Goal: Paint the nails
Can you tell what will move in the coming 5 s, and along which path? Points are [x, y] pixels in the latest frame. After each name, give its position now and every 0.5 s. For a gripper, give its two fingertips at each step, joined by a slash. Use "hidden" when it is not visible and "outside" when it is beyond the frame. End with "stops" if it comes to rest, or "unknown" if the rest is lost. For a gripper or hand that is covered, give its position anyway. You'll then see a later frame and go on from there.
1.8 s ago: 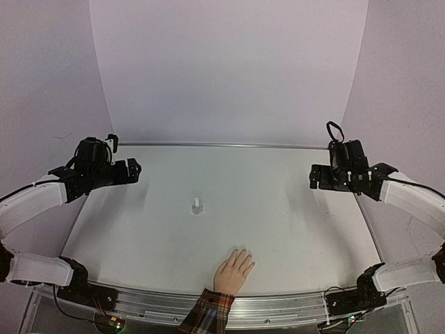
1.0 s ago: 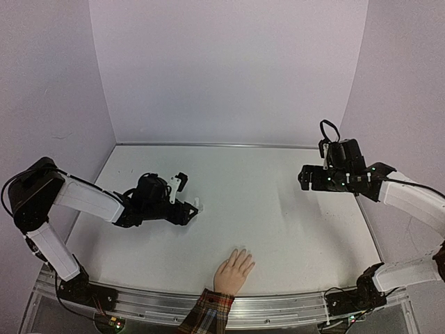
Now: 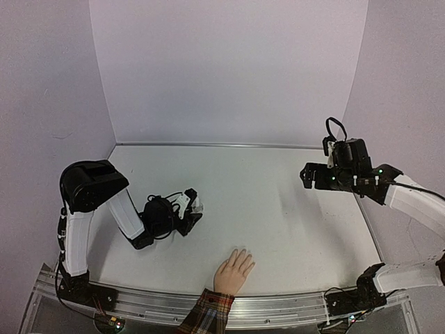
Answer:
clear nail polish bottle: [197, 208] [199, 207] [215, 195] [224, 201] [225, 207] [226, 205] [227, 202] [227, 195] [223, 188] stops
white cap with brush: [197, 202] [198, 202] [213, 188] [223, 191] [224, 197] [225, 196] [228, 192] [230, 185] [227, 180] stops
left gripper: [202, 215]/[192, 207] [202, 212]/[194, 207] [217, 199]/[211, 194] [225, 205]/[221, 200] [226, 210]/[222, 205] [227, 209]/[223, 204] [224, 206]/[222, 202] [223, 200]/[222, 195] [226, 193]/[222, 187] stops
right gripper: [300, 176]/[300, 173] [299, 176]/[299, 173] [277, 175]/[277, 172] [241, 180]/[241, 177] [222, 193]/[221, 189] [221, 193]/[220, 189] [224, 190]/[222, 186] [225, 183]/[224, 179] [222, 177]/[221, 173] stops

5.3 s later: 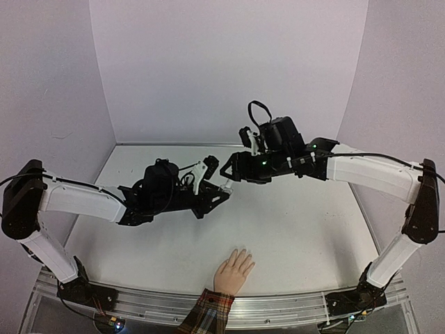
clear nail polish bottle: [225, 191] [220, 186] [218, 186] [217, 186] [215, 181] [210, 177] [209, 176] [209, 175] [209, 175] [208, 180] [208, 195]
white cap with brush: [229, 182] [224, 178] [223, 178] [222, 177] [219, 172] [214, 169] [213, 168] [212, 166] [212, 166] [213, 170] [213, 185]
left gripper: [229, 196]/[224, 190] [224, 190]/[218, 184] [224, 189]/[217, 183] [222, 190]/[215, 183] [219, 186]/[212, 179] [215, 181]/[207, 175] [214, 180]/[206, 174] [214, 180]/[206, 173] [213, 180]/[206, 173] [212, 185]/[205, 177] [208, 202]/[204, 192]
right gripper: [222, 175]/[220, 170] [221, 173]/[220, 169] [220, 180]/[218, 176] [219, 179]/[218, 175] [218, 170]/[217, 166] [211, 167]/[210, 163] [211, 168]/[210, 163] [214, 165]/[213, 161] [214, 164]/[213, 160] [208, 172]/[207, 167] [211, 188]/[209, 180]

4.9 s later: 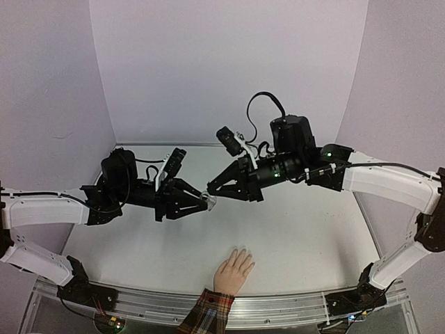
clear nail polish bottle: [208, 200] [207, 175] [207, 172] [208, 174] [207, 187] [202, 177] [202, 175] [204, 199] [201, 177] [203, 179] [204, 182]
white cap with brush: [213, 190] [211, 166] [213, 163] [213, 166] [209, 178] [205, 167] [206, 166] [208, 187] [206, 167] [207, 169] [208, 173]
left gripper: [207, 207]/[204, 196] [211, 181]/[204, 173] [212, 177]/[204, 170] [214, 179]/[206, 173] [209, 195]/[204, 185] [208, 181]/[199, 175] [209, 178]/[200, 173] [205, 205]/[200, 194] [205, 182]/[197, 174] [208, 184]/[199, 177] [208, 187]/[200, 180]
right gripper: [209, 193]/[207, 185] [216, 166]/[216, 161] [209, 165]/[207, 161] [207, 170]/[207, 164] [202, 196]/[212, 176] [203, 164]/[202, 159] [199, 166]/[197, 161] [197, 189]/[196, 181] [201, 168]/[200, 164] [202, 169]/[201, 165] [205, 177]/[204, 172]

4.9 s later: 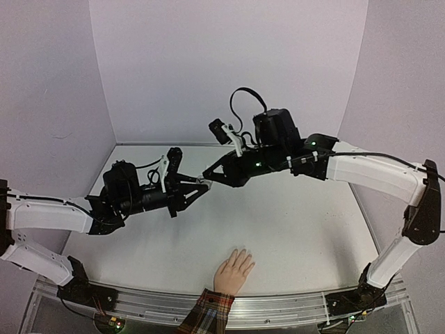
right gripper: [204, 178]/[203, 173] [208, 172]/[207, 168] [207, 173]/[206, 168] [203, 180]/[201, 173] [205, 188]/[210, 172] [201, 174]/[201, 166] [201, 177]/[200, 171] [203, 186]/[210, 173] [202, 184]/[209, 172] [202, 179]/[205, 170] [201, 174]/[201, 168]

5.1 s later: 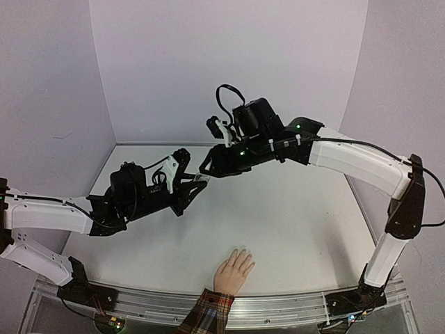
clear nail polish bottle: [202, 179] [202, 178] [202, 184] [204, 188] [204, 188] [204, 188] [201, 185] [197, 177] stops
white cap with brush: [207, 169] [208, 166] [209, 170] [212, 174] [214, 172] [220, 170] [243, 171] [264, 236] [257, 245] [256, 250] [256, 252]
left gripper: [207, 183]/[199, 176] [207, 183]/[199, 176] [207, 190]/[199, 182] [208, 194]/[200, 186] [208, 195]/[201, 186] [208, 195]/[201, 186] [206, 191]/[198, 183] [202, 183]/[193, 177] stops
right gripper: [201, 173]/[200, 168] [202, 170]/[200, 166] [202, 174]/[201, 170] [205, 179]/[203, 174] [207, 175]/[206, 170] [213, 173]/[212, 167] [236, 174]/[234, 168] [258, 239]/[256, 234] [253, 249]/[251, 244] [252, 253]/[250, 249] [252, 256]/[250, 251]

